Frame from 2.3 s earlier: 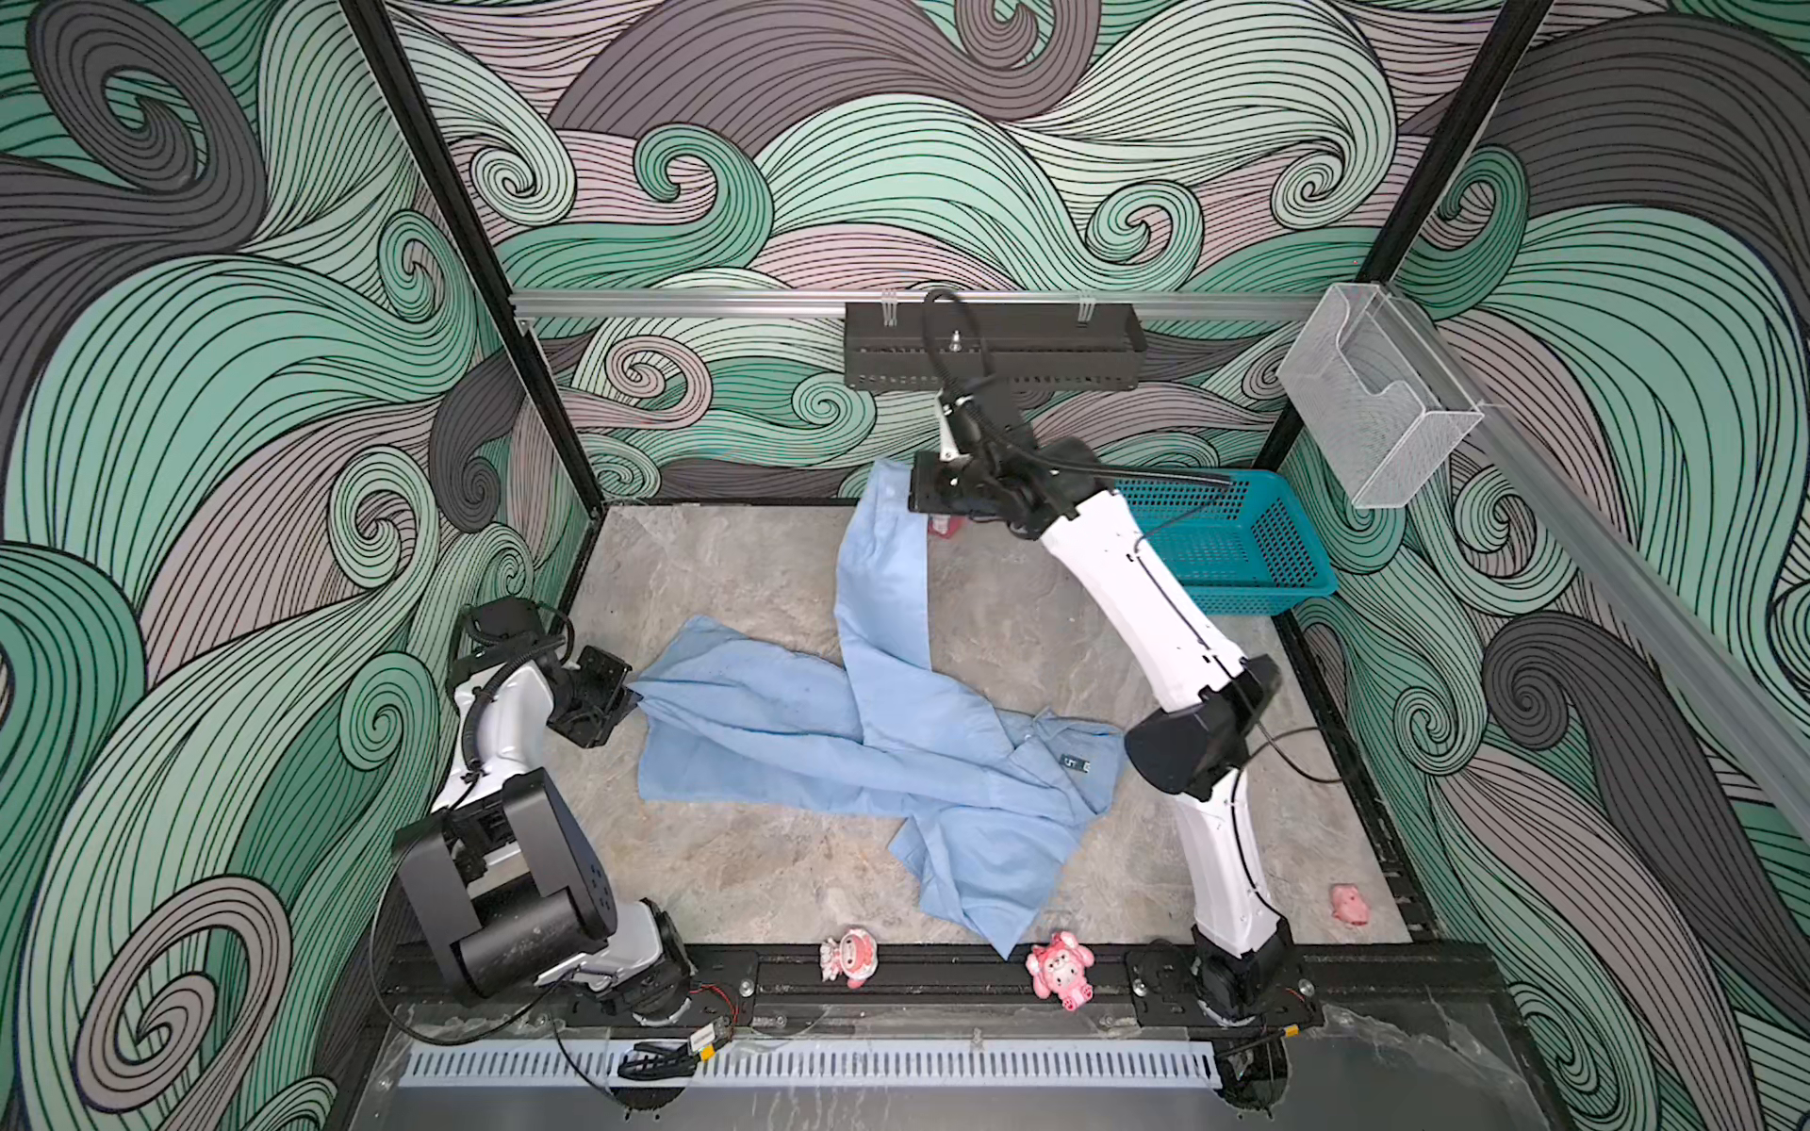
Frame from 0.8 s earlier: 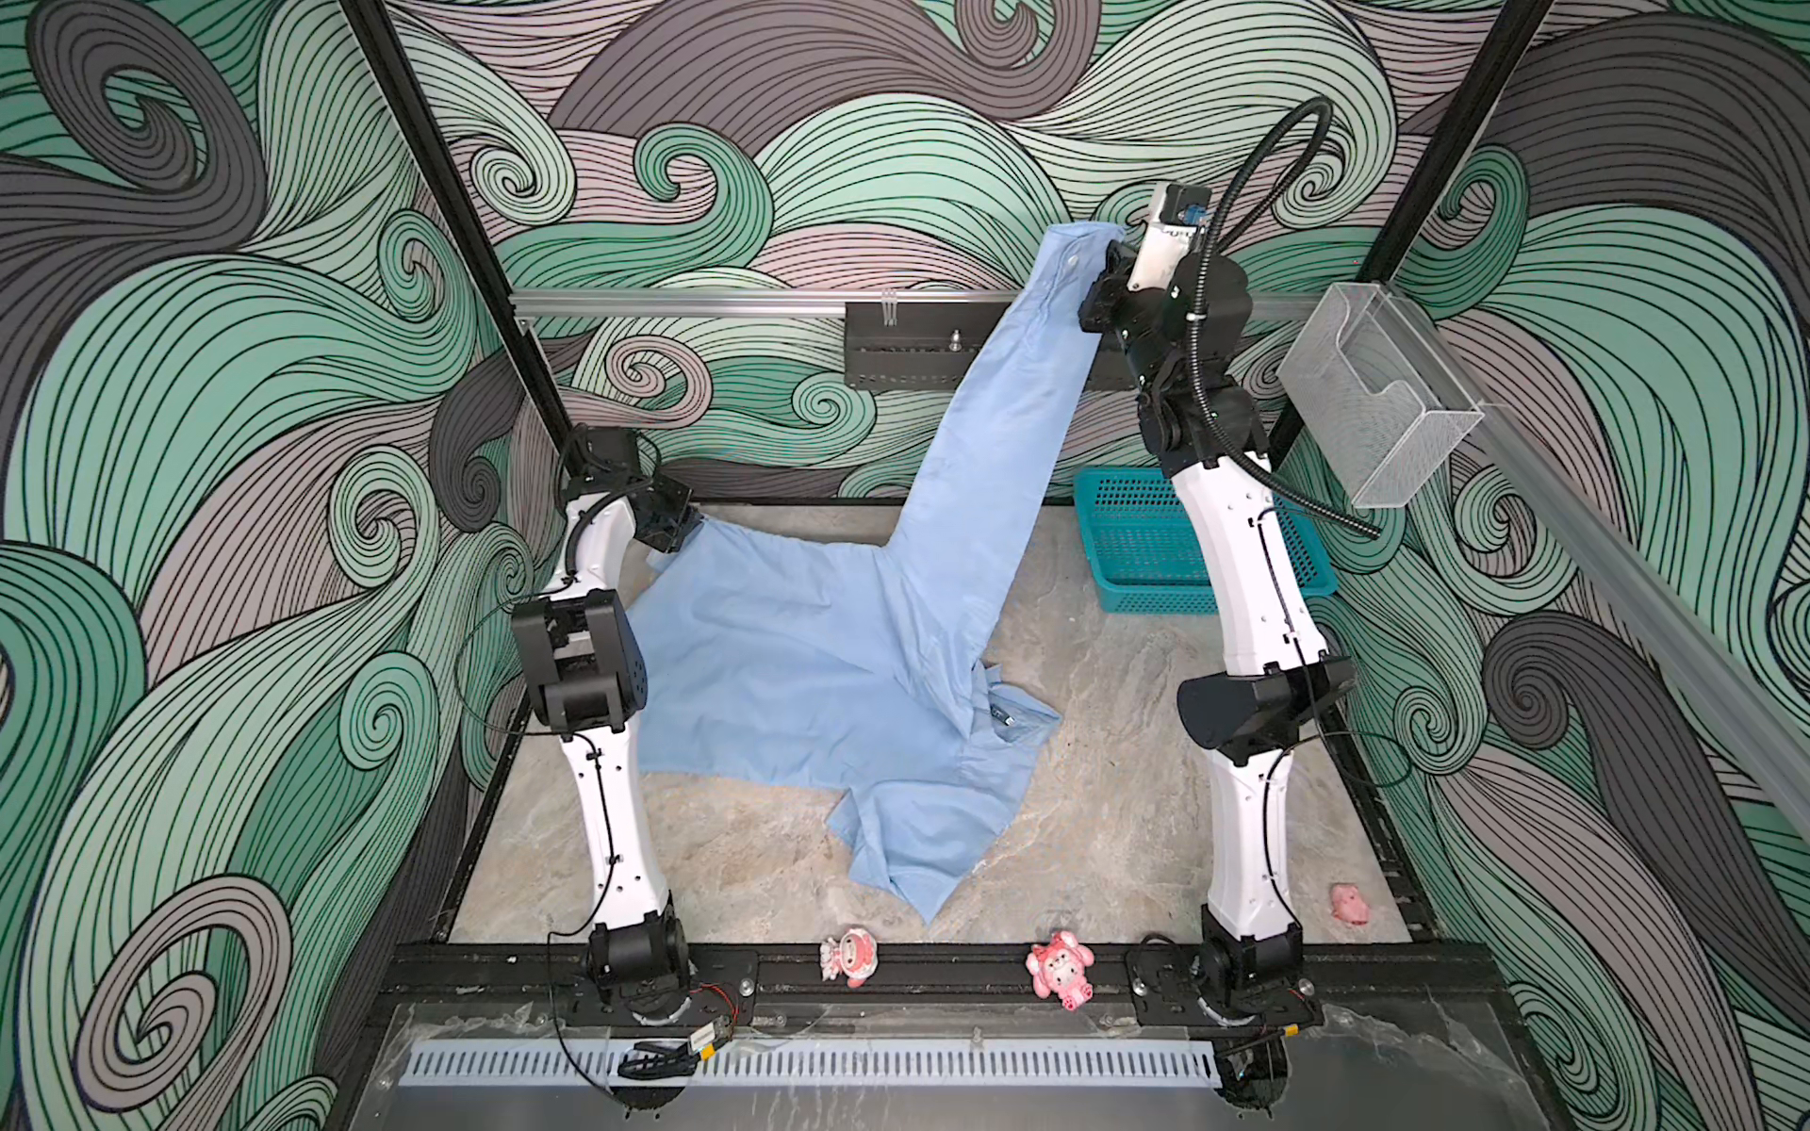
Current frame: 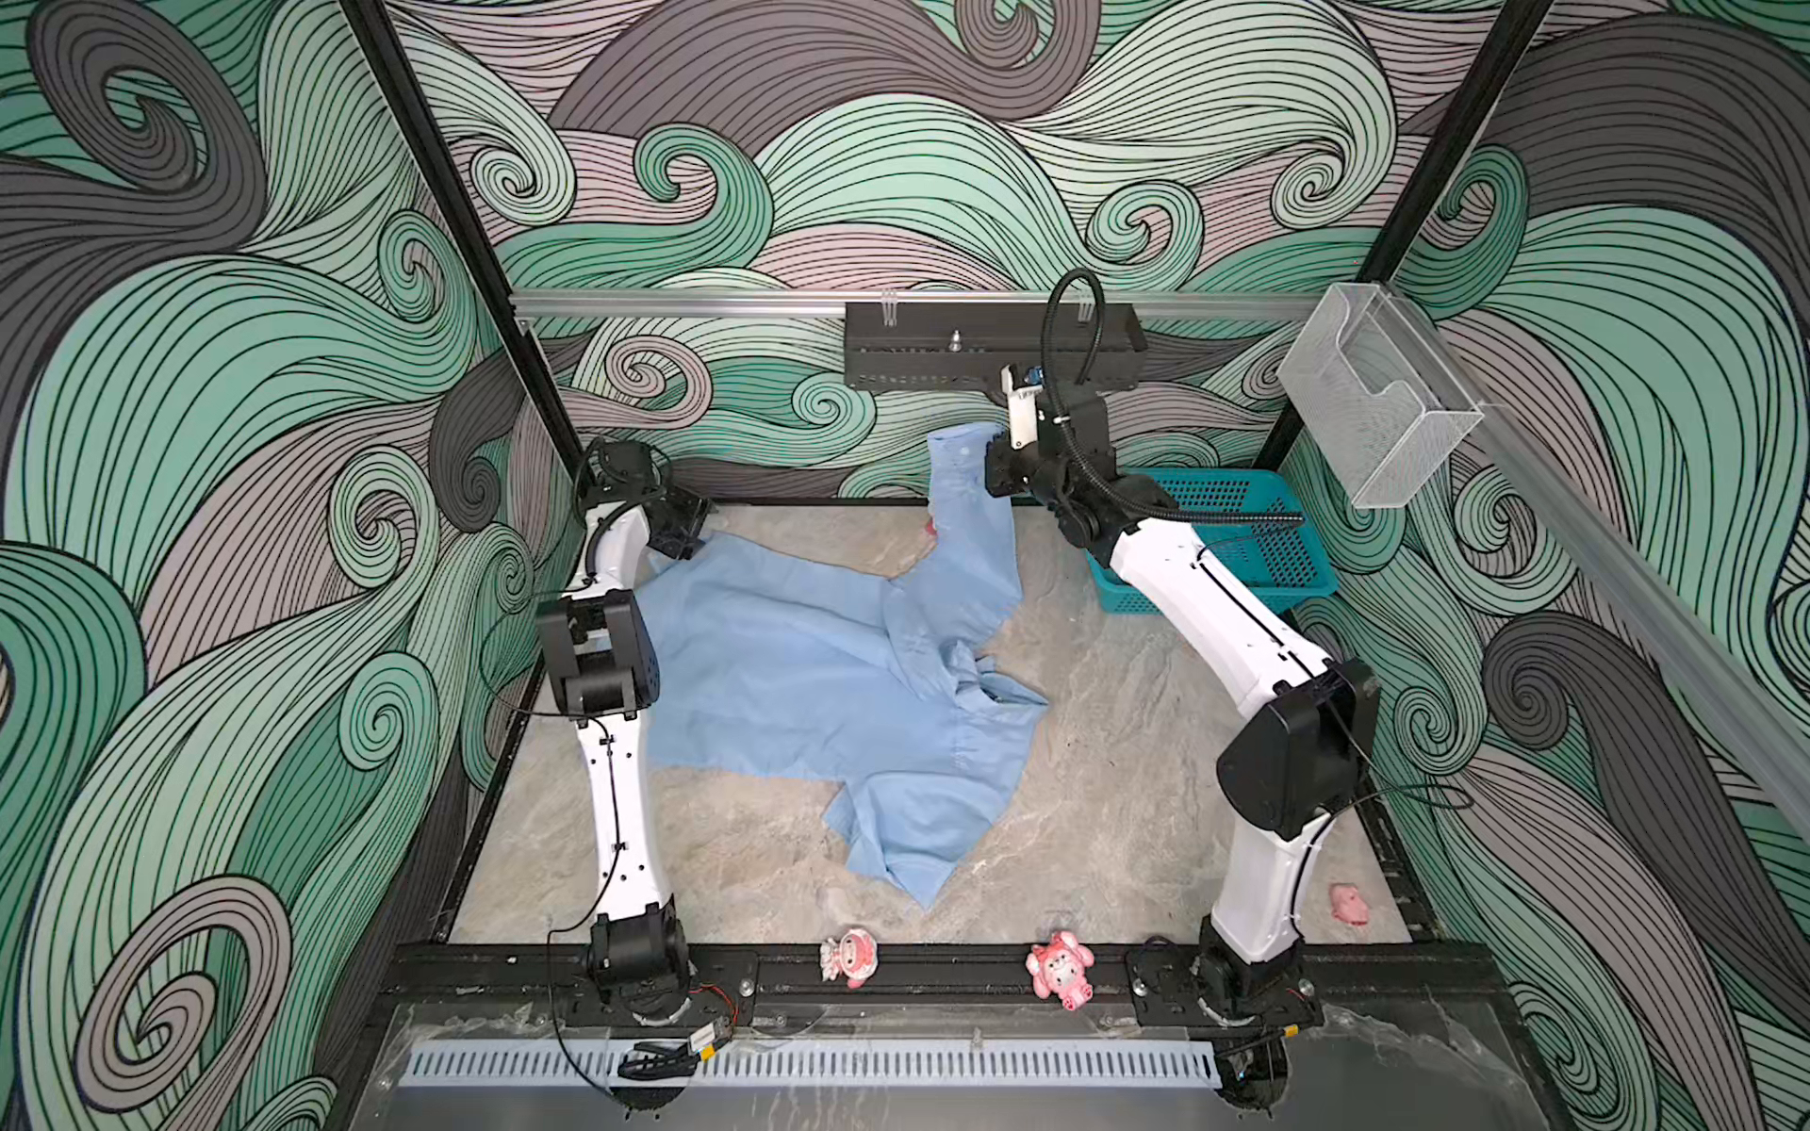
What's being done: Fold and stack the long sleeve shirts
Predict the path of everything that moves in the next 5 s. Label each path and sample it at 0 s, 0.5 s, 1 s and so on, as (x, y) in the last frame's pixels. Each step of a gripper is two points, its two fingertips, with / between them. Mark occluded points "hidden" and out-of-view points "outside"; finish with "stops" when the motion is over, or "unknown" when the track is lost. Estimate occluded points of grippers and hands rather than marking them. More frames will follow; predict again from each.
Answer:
light blue long sleeve shirt: (843, 681) (836, 693) (834, 696) (834, 696) (834, 696) (832, 697) (835, 712) (840, 729) stops
left gripper: (710, 532)/(704, 543) (711, 544)/(692, 586) (784, 533)/(765, 558) (876, 581)/(839, 593) (922, 606)/(874, 614) (926, 598)/(887, 608) (930, 584)/(906, 599) (928, 557)/(899, 588) (792, 629)/(764, 665) (769, 668)/(739, 698) (747, 701)/(718, 721)
right gripper: (990, 452)/(990, 464) (977, 479)/(977, 506) (980, 601)/(980, 639) (967, 659)/(965, 693) (961, 676)/(958, 707) (954, 734)/(964, 750) (957, 789)/(971, 797) (953, 727)/(956, 758) (945, 700)/(977, 713) (961, 693)/(985, 706) (990, 673)/(998, 684)

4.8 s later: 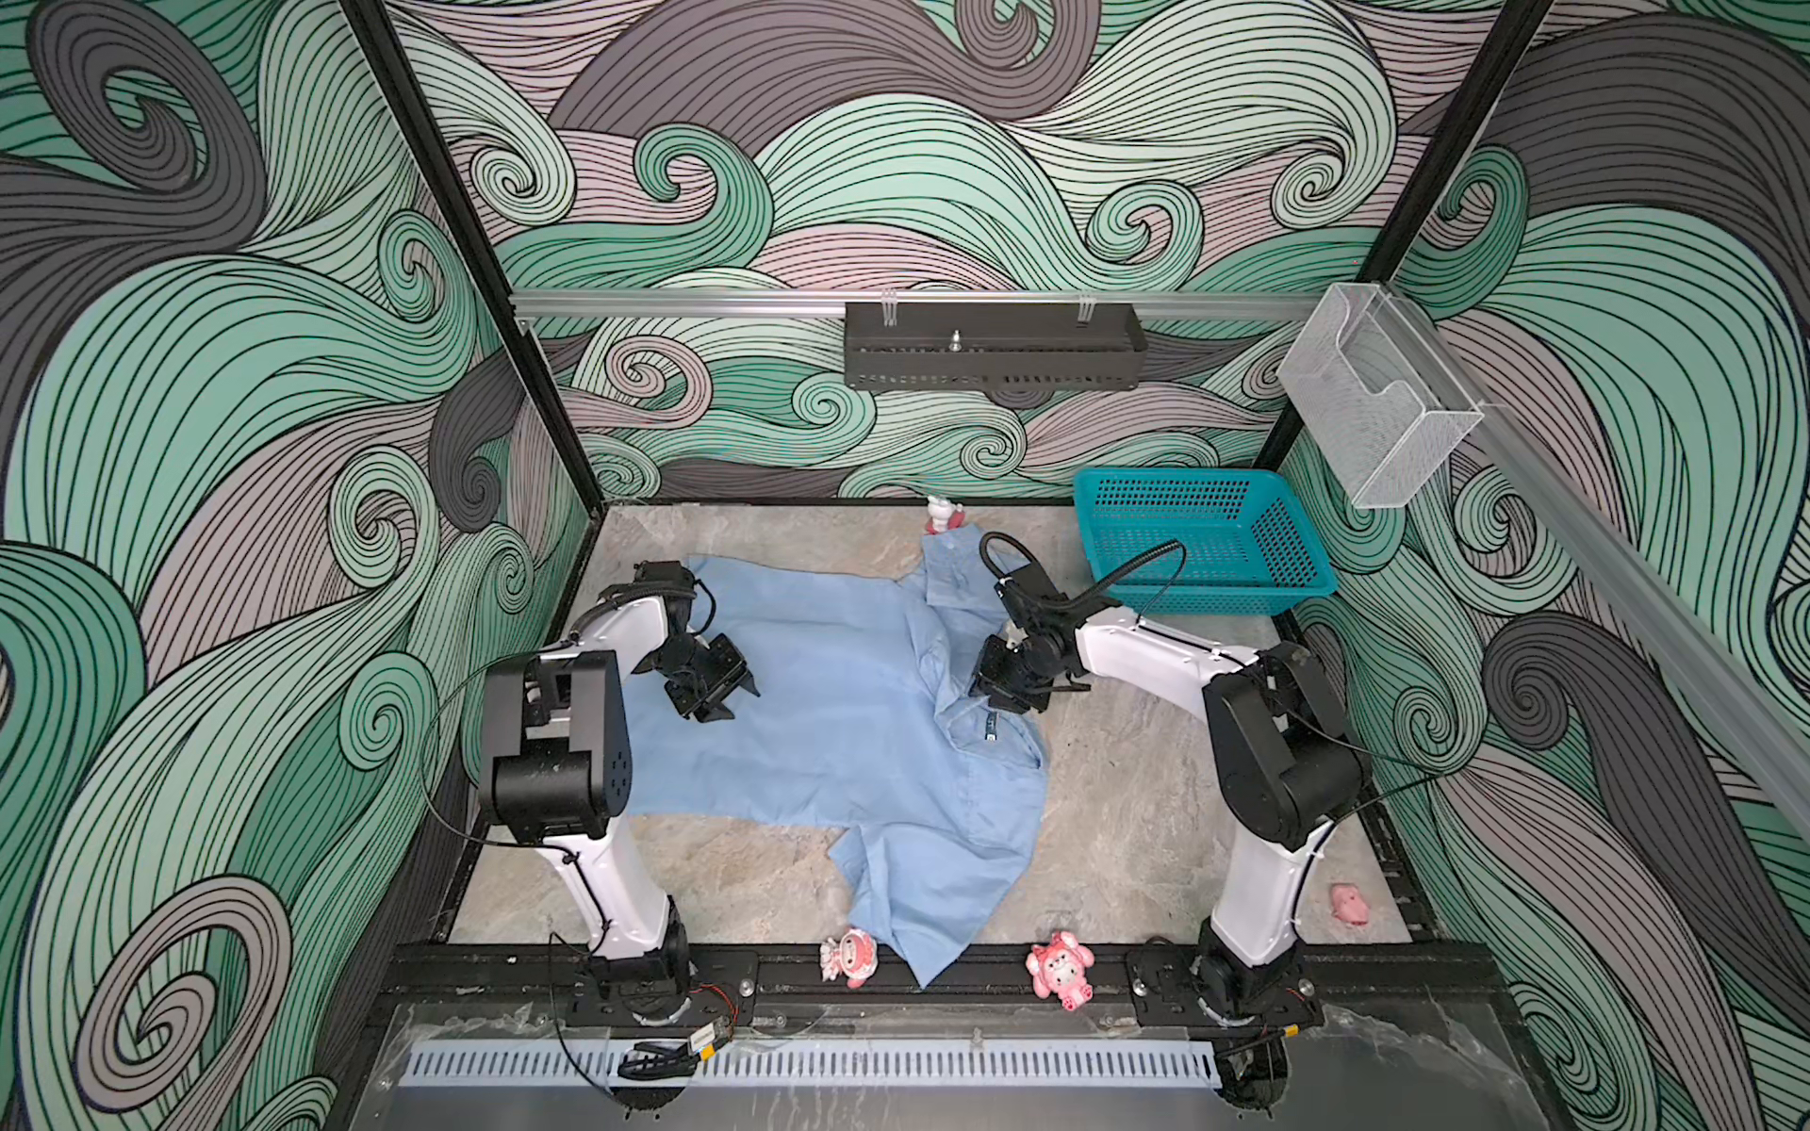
light blue long sleeve shirt: (840, 729) (893, 716) (931, 707) (931, 707) (922, 708) (914, 709) (911, 710) (912, 710) (913, 715) stops
left gripper: (758, 693)/(727, 718) (736, 706)/(711, 721) (737, 719)/(715, 730) (758, 738)/(738, 749) (742, 730)/(716, 740) (725, 721)/(693, 730) (799, 639)/(762, 647) (906, 596)/(874, 608) (947, 603)/(919, 619) (964, 599)/(938, 617) (980, 592)/(955, 612)
right gripper: (973, 690)/(990, 704) (1028, 653)/(1039, 665) (1054, 649)/(1071, 664) (1046, 676)/(1069, 693) (1062, 644)/(1084, 663) (1077, 612)/(1100, 634) (1065, 677)/(1093, 696) (1062, 789)/(1091, 802) (1056, 822)/(1081, 833) (1043, 826)/(1063, 835) (1032, 828)/(1049, 836)

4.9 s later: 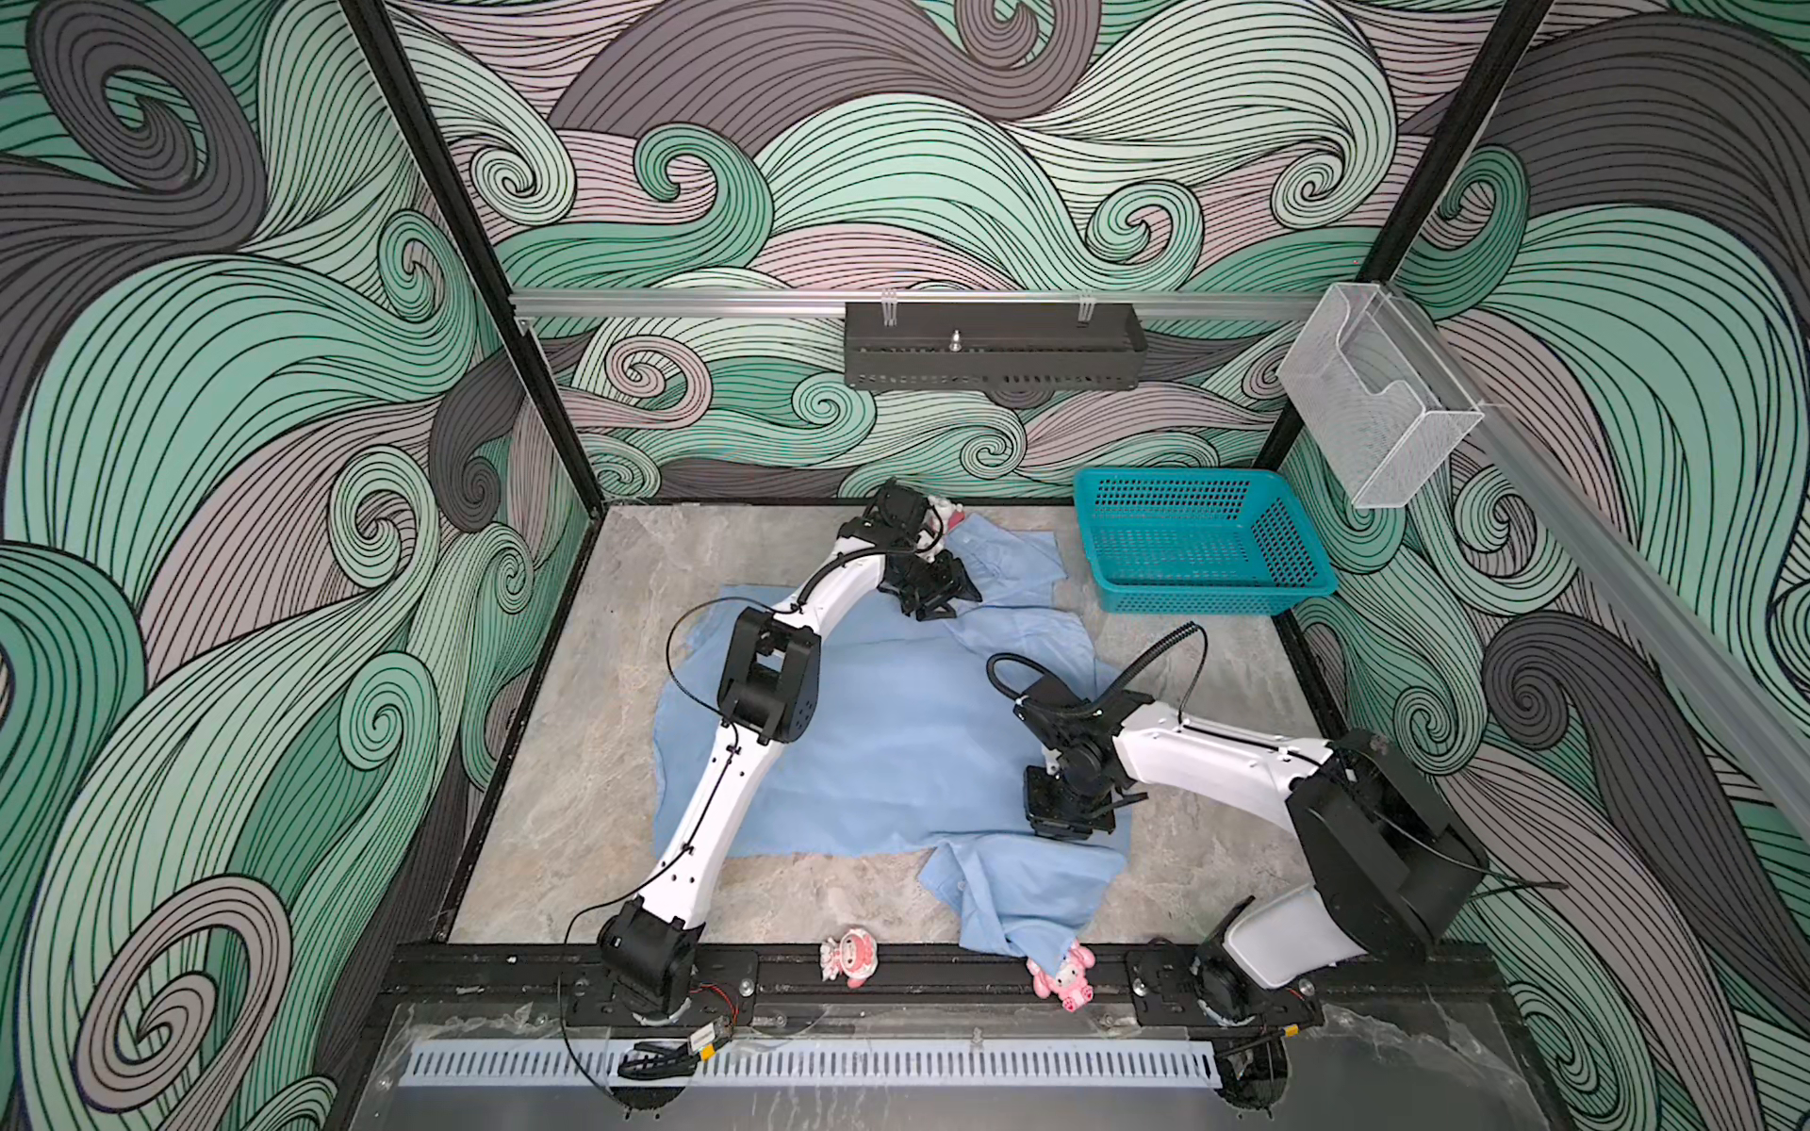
light blue long sleeve shirt: (911, 729) (913, 727) (914, 727) (914, 727) (914, 727) (906, 720) (898, 714) (888, 713) (891, 707) (902, 684) (902, 684)
left gripper: (978, 597)/(953, 616) (988, 573)/(965, 595) (916, 537)/(888, 565) (760, 604)/(735, 634) (713, 582)/(693, 605) (709, 572)/(692, 597) (705, 562)/(690, 590) (698, 585)/(665, 614) (755, 619)/(730, 639) (744, 580)/(715, 605) (725, 650)/(686, 697)
right gripper: (1032, 828)/(1049, 837) (1030, 824)/(1049, 835) (1018, 763)/(1049, 775) (1033, 656)/(1058, 670) (1038, 656)/(1060, 667) (1039, 656)/(1062, 667) (1040, 656)/(1063, 667) (1041, 656)/(1060, 667) (1029, 628)/(1046, 636) (1021, 591)/(1041, 599) (1059, 657)/(1089, 674)

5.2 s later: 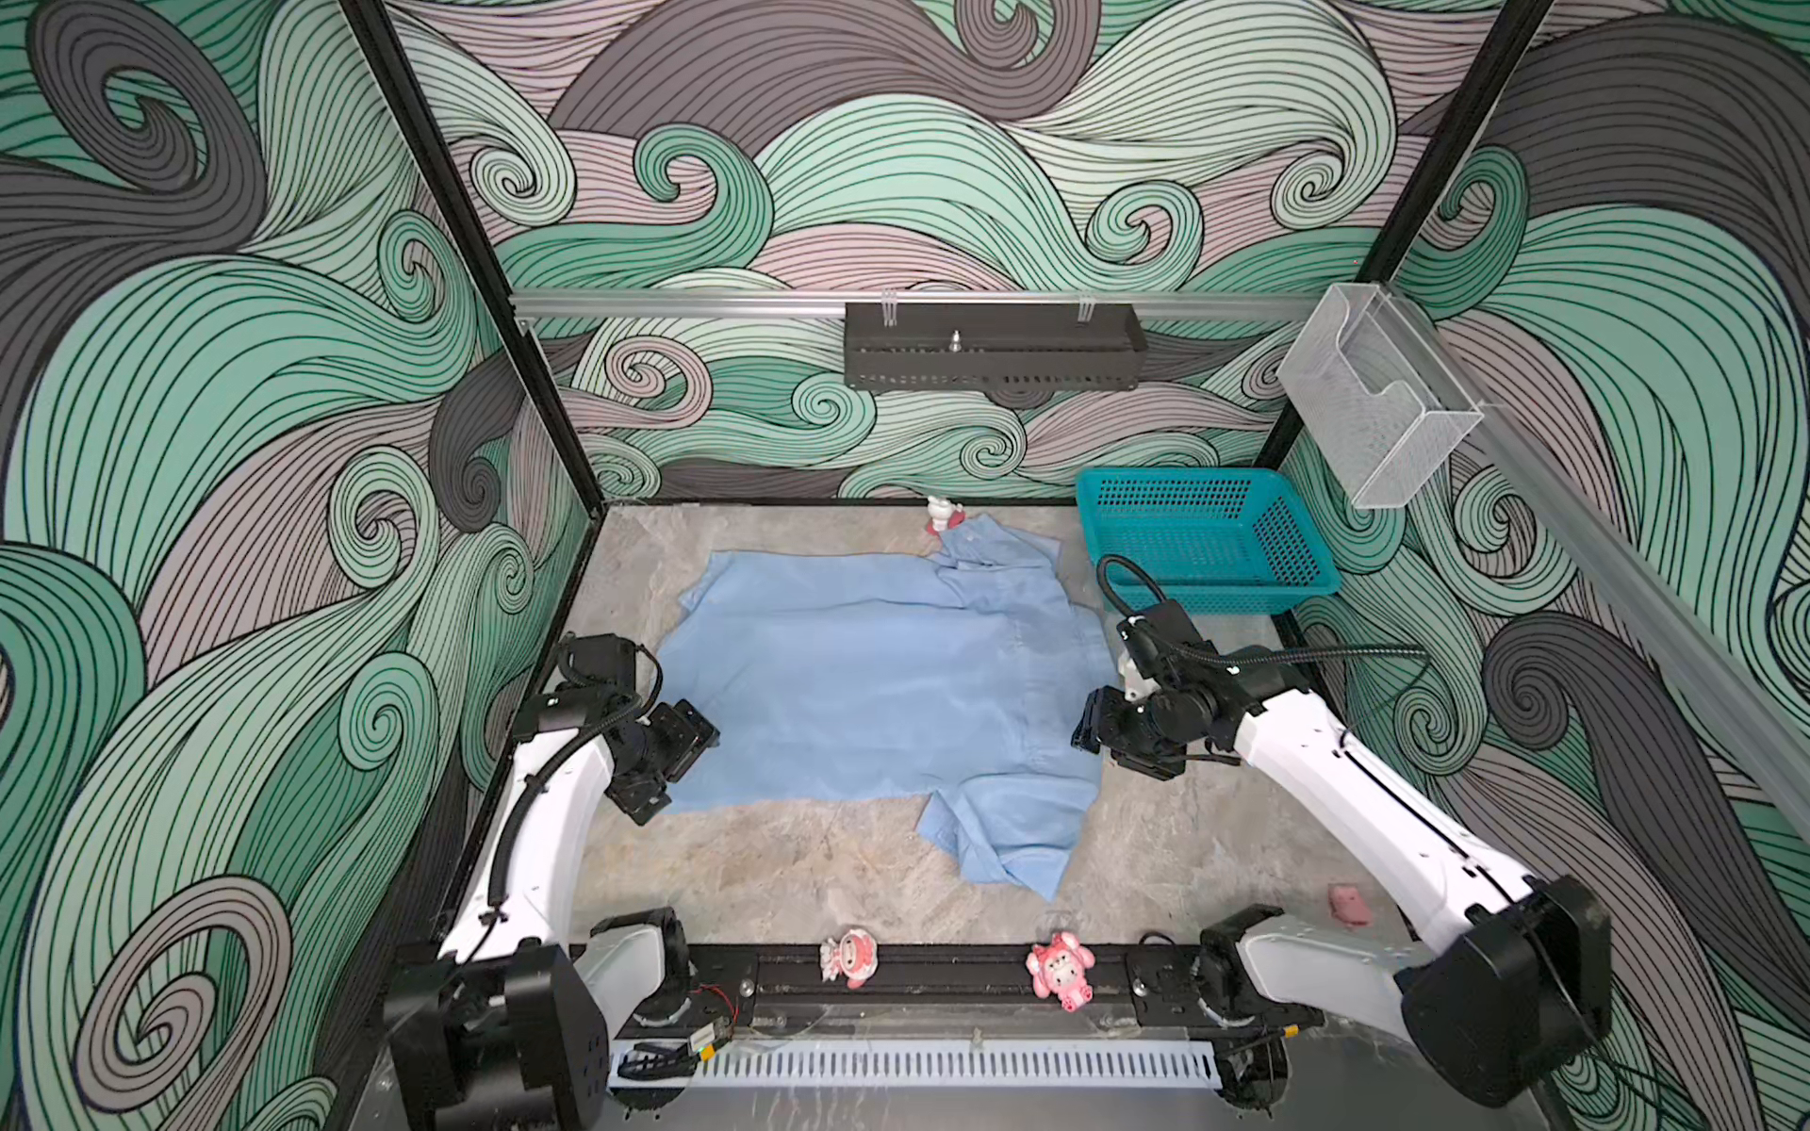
left gripper: (718, 735)/(676, 795) (702, 769)/(667, 825) (688, 785)/(664, 824) (682, 776)/(671, 792) (677, 754)/(673, 762) (672, 712)/(669, 720) (683, 683)/(677, 692) (697, 657)/(684, 675) (756, 660)/(715, 688) (948, 802)/(876, 793) (1001, 857)/(947, 837)
right gripper: (1075, 738)/(1106, 755) (1076, 766)/(1109, 781) (1076, 785)/(1110, 797) (1064, 809)/(1091, 819) (1053, 811)/(1068, 820) (1057, 746)/(1066, 754) (1054, 685)/(1063, 693) (1046, 651)/(1064, 664) (1066, 640)/(1097, 662) (1107, 692)/(1138, 710) (1118, 705)/(1149, 722)

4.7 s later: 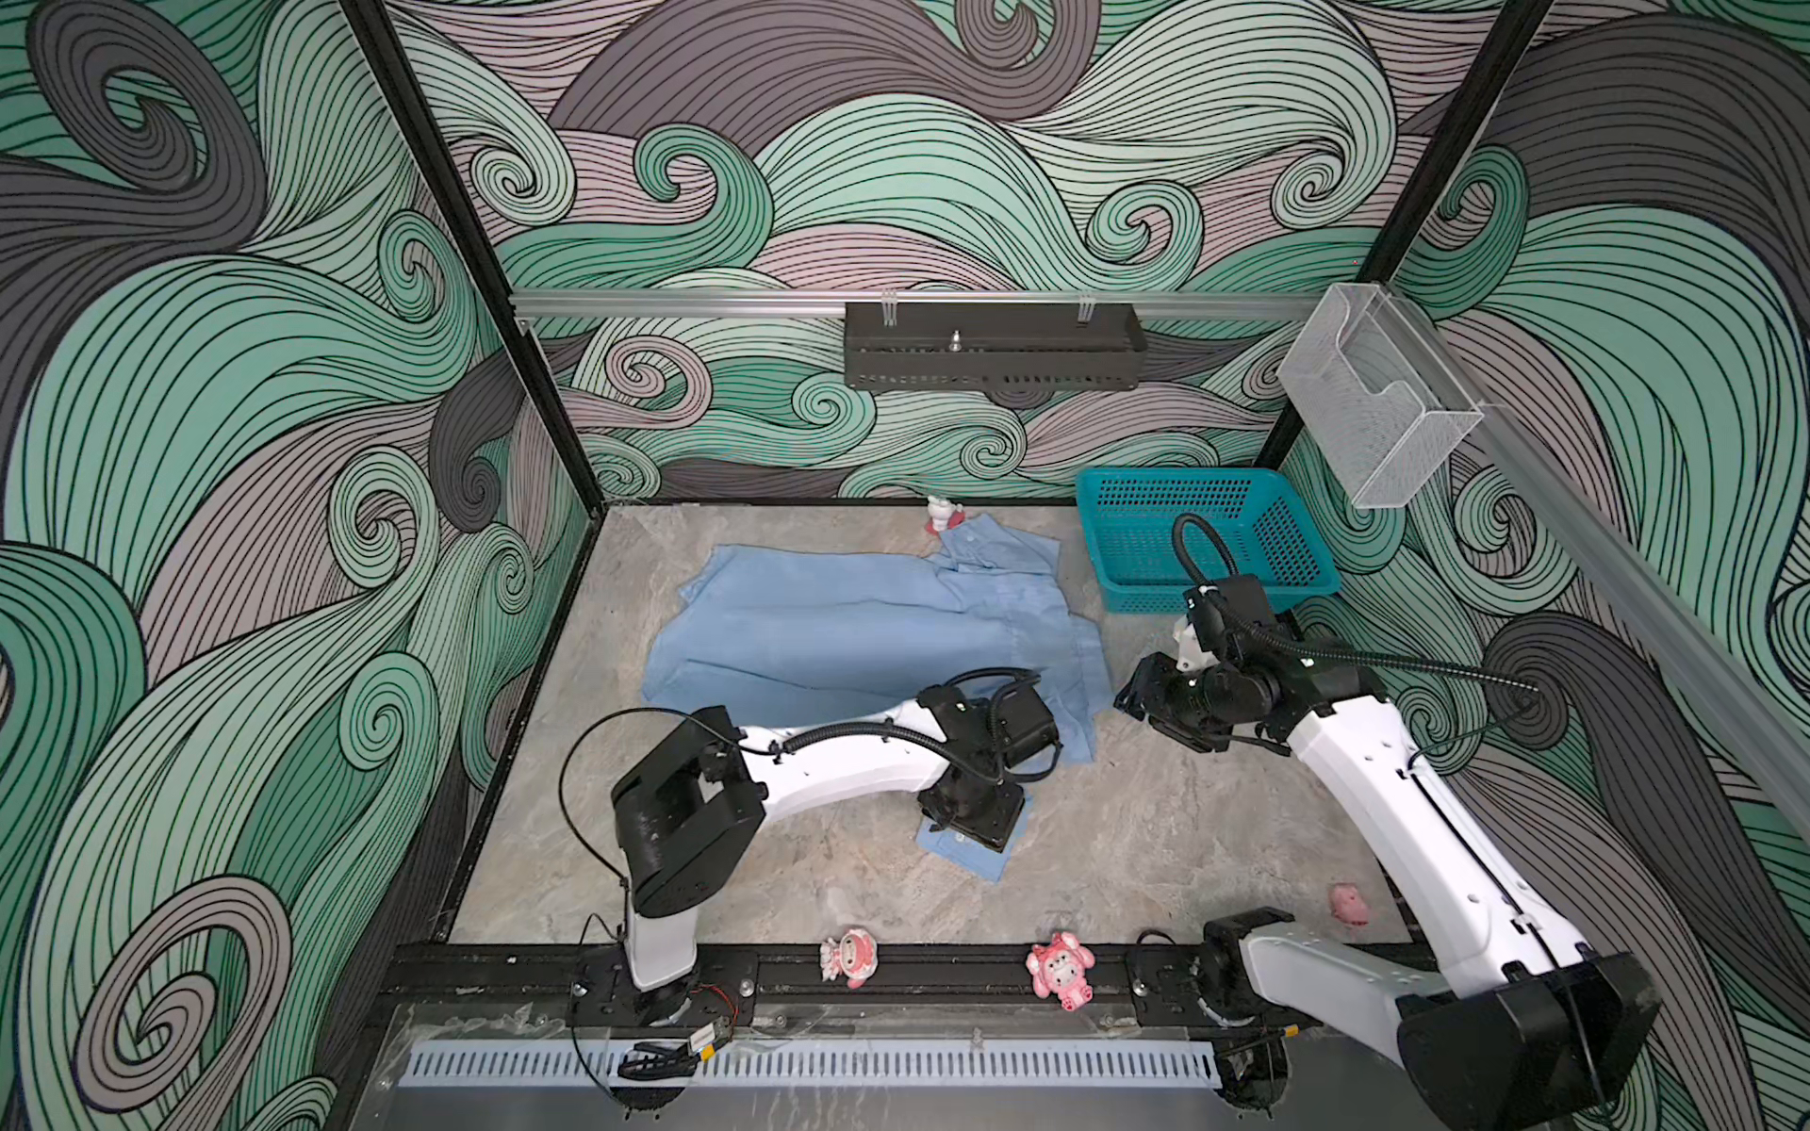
left gripper: (1001, 848)/(933, 826) (1001, 862)/(955, 844) (982, 832)/(962, 824) (972, 695)/(964, 701) (911, 618)/(905, 628) (858, 585)/(851, 599) (829, 576)/(815, 603) (848, 618)/(821, 639) (891, 683)/(846, 681) (887, 707)/(850, 700) (870, 643)/(856, 644)
right gripper: (1114, 704)/(1145, 721) (1120, 706)/(1151, 723) (1122, 707)/(1153, 724) (1106, 709)/(1137, 726) (1060, 716)/(1089, 732) (1056, 720)/(1077, 732) stops

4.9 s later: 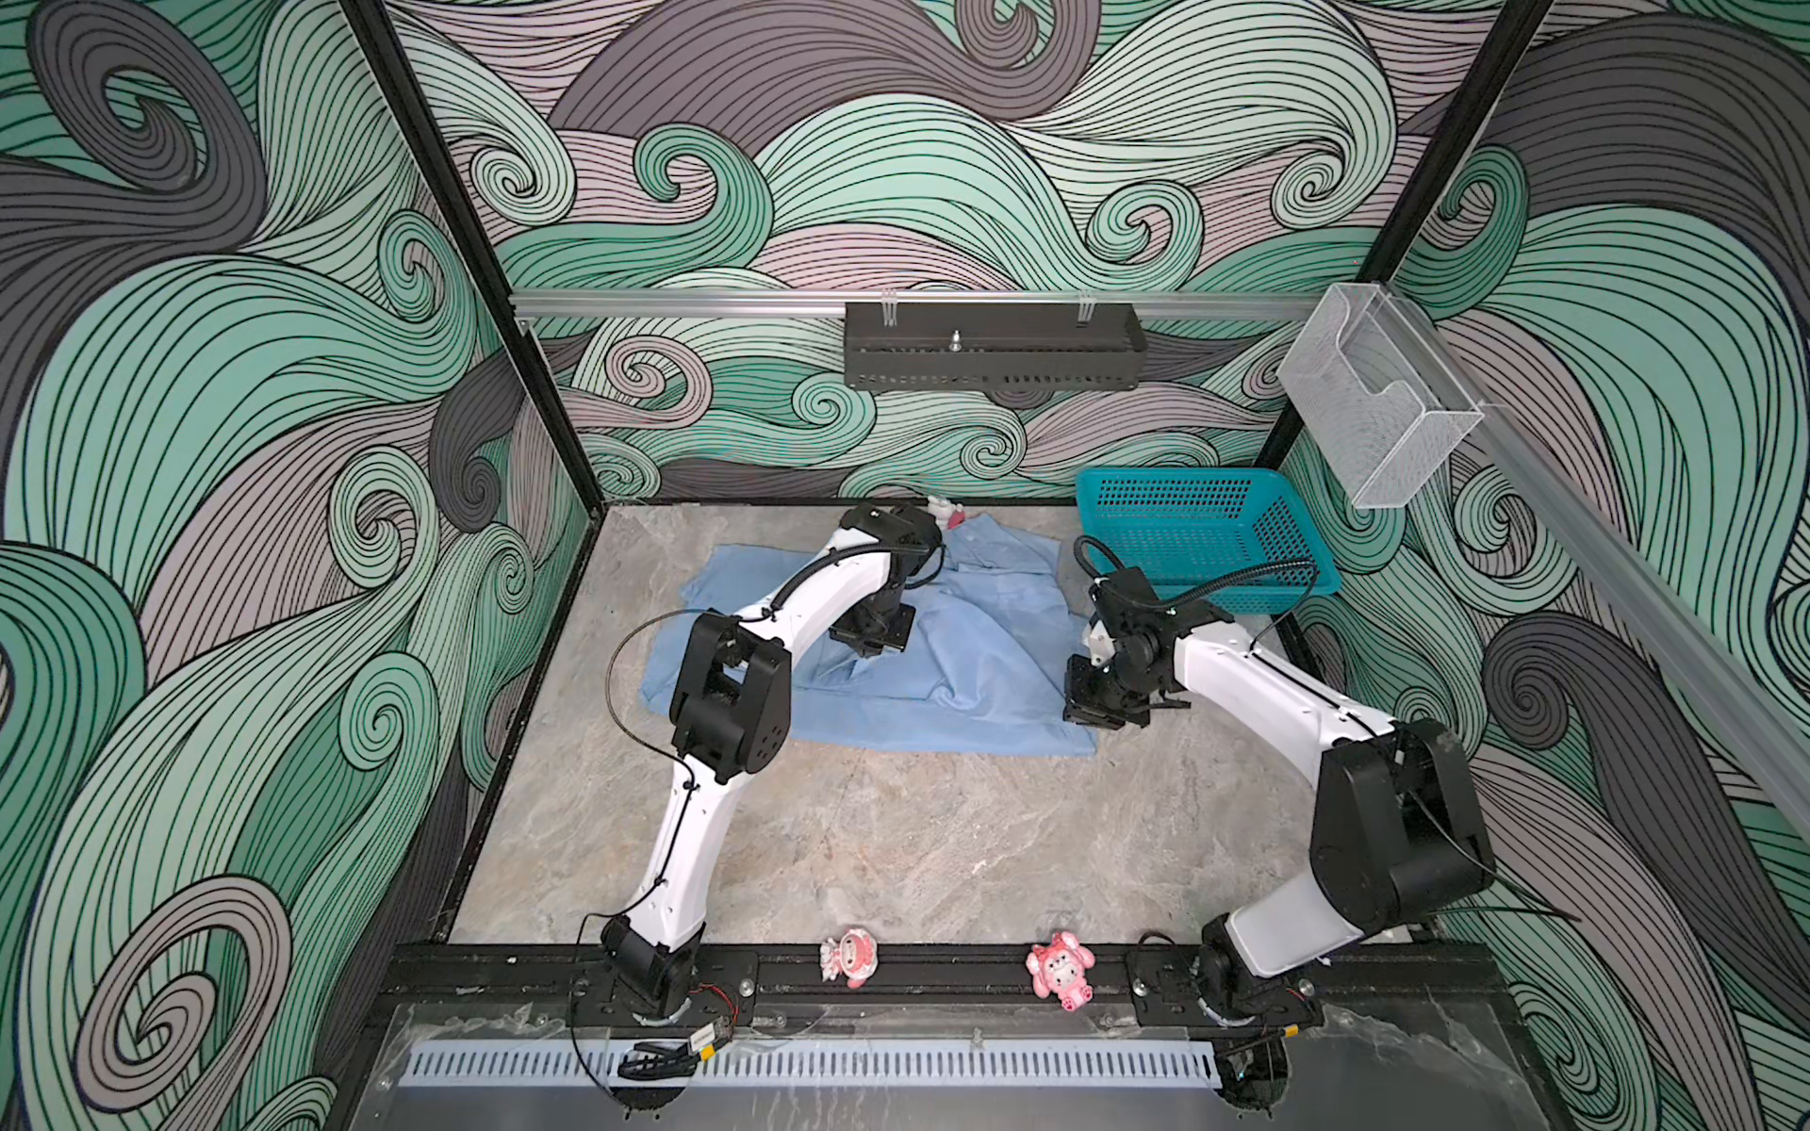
left gripper: (877, 653)/(863, 653) (824, 575)/(814, 581) (790, 575)/(783, 583) (739, 635)/(734, 643) (719, 656)/(714, 664) (727, 608)/(722, 617) (729, 620)/(720, 647) (721, 665)/(696, 706) (718, 673)/(682, 701) (722, 688)/(700, 701) (733, 616)/(724, 625)
right gripper: (1066, 715)/(1083, 724) (1026, 664)/(1043, 681) (996, 640)/(1013, 663) (1007, 684)/(1026, 698) (1031, 741)/(1051, 750) (1032, 722)/(1050, 741) (1027, 698)/(1044, 724) (1030, 696)/(1047, 725) stops

